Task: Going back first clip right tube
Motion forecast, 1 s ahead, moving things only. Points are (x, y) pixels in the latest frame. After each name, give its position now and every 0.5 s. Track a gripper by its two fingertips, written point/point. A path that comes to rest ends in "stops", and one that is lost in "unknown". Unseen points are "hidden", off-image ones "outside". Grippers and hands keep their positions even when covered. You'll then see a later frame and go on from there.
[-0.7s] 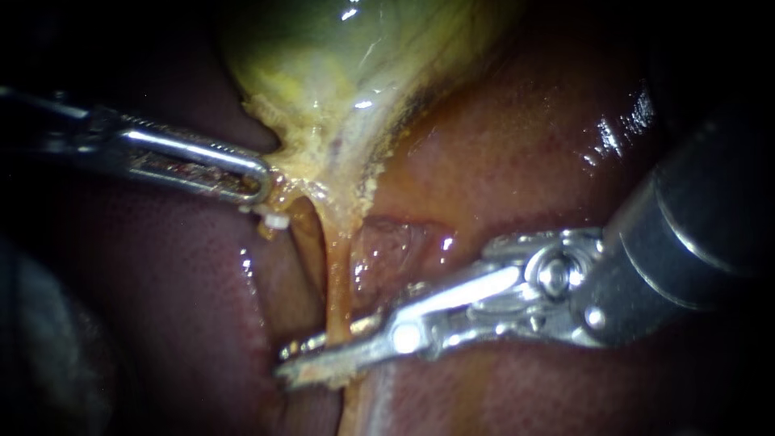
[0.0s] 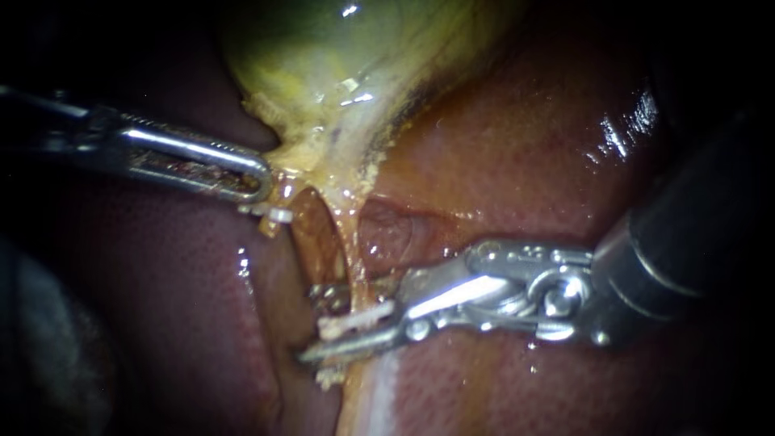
white surgical clip: (356, 320) (379, 320) (352, 319)
right gripper: (311, 292)/(298, 358) (401, 257)/(398, 334) (458, 219)/(457, 304)

